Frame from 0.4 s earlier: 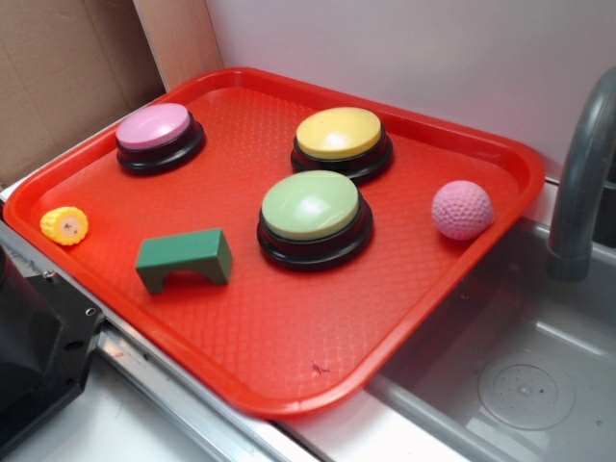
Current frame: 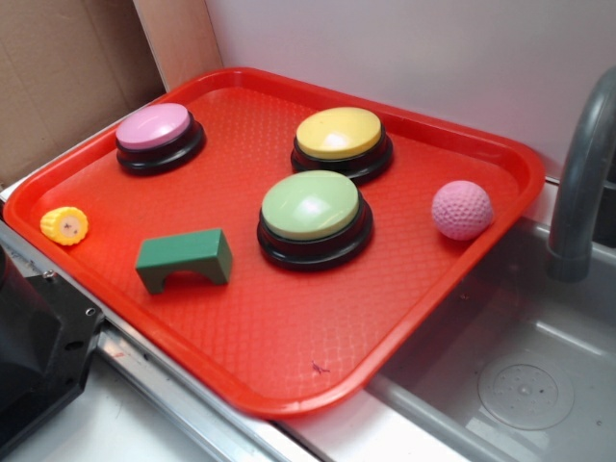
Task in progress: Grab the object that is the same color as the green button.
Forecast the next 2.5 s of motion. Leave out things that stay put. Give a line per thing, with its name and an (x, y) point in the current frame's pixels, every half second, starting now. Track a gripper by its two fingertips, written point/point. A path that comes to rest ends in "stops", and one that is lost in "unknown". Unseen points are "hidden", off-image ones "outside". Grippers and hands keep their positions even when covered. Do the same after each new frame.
robot's right gripper: outside (123, 81)/(140, 123) (129, 157)/(135, 207) (130, 156)/(136, 206) (172, 244)/(174, 298) (187, 258)/(188, 301)

